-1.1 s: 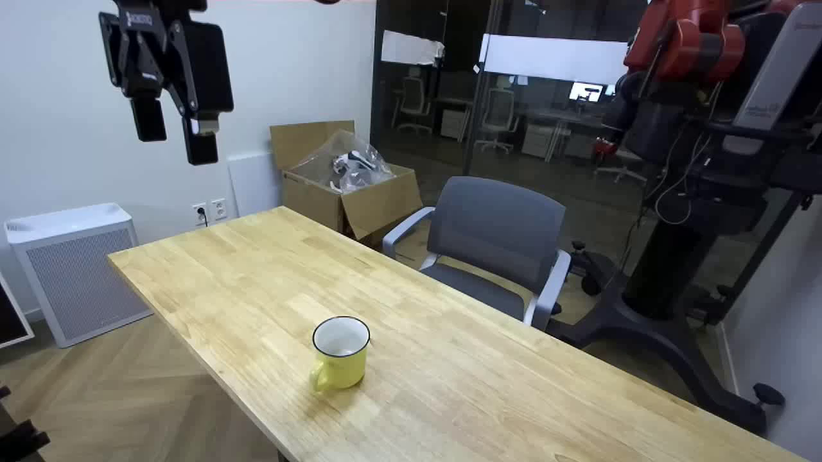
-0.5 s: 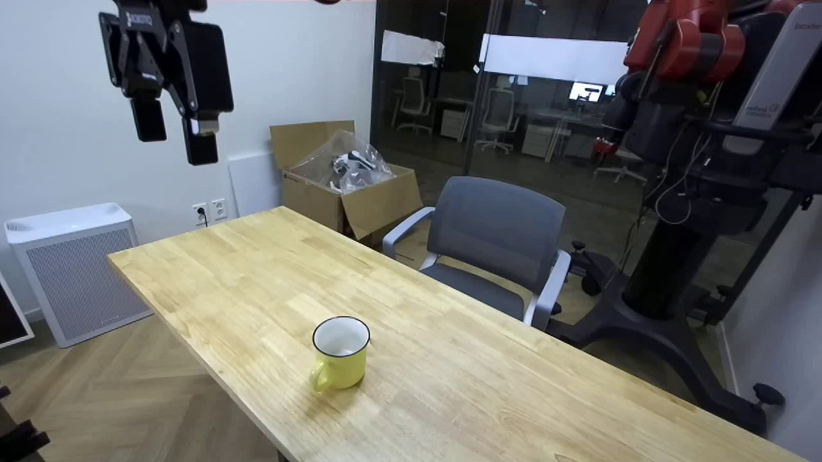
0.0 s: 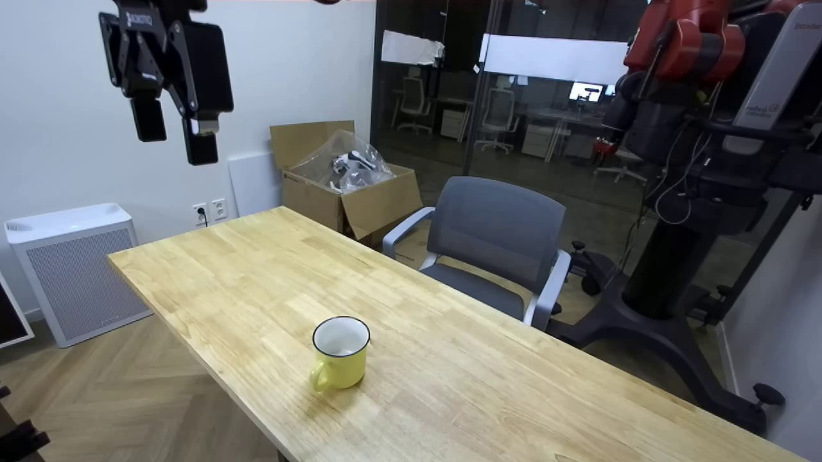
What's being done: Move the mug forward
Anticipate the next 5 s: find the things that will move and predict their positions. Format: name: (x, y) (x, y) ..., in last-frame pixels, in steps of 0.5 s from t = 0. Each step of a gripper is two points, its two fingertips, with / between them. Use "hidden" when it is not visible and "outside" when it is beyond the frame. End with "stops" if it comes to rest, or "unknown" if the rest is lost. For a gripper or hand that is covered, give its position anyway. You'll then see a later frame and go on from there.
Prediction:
gripper: (206, 158)/(158, 137) (258, 173)/(210, 152) (359, 217)/(311, 199) (368, 222)/(318, 204) (386, 292)/(333, 273) (389, 301)/(338, 281) (409, 325)/(366, 301) (410, 339)/(368, 316) (392, 344)/(349, 323) (382, 361)/(339, 339) (374, 373)/(345, 359)

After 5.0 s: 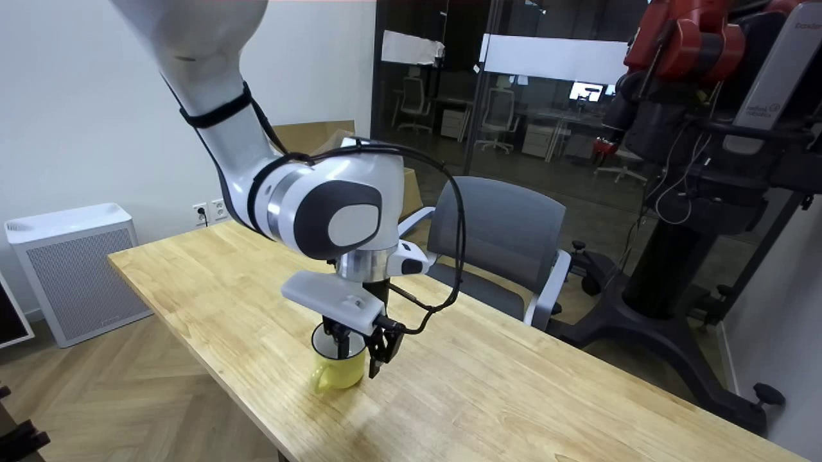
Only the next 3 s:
yellow mug: (339, 355) (331, 361) (329, 363) (334, 357) (366, 342) (394, 338) (414, 329)
gripper: (374, 373)/(345, 359) (361, 368)/(352, 364) (358, 363)/(351, 361) (358, 358)/(353, 355) (385, 345)/(382, 342) (408, 348)/(406, 343) (421, 340)/(420, 336)

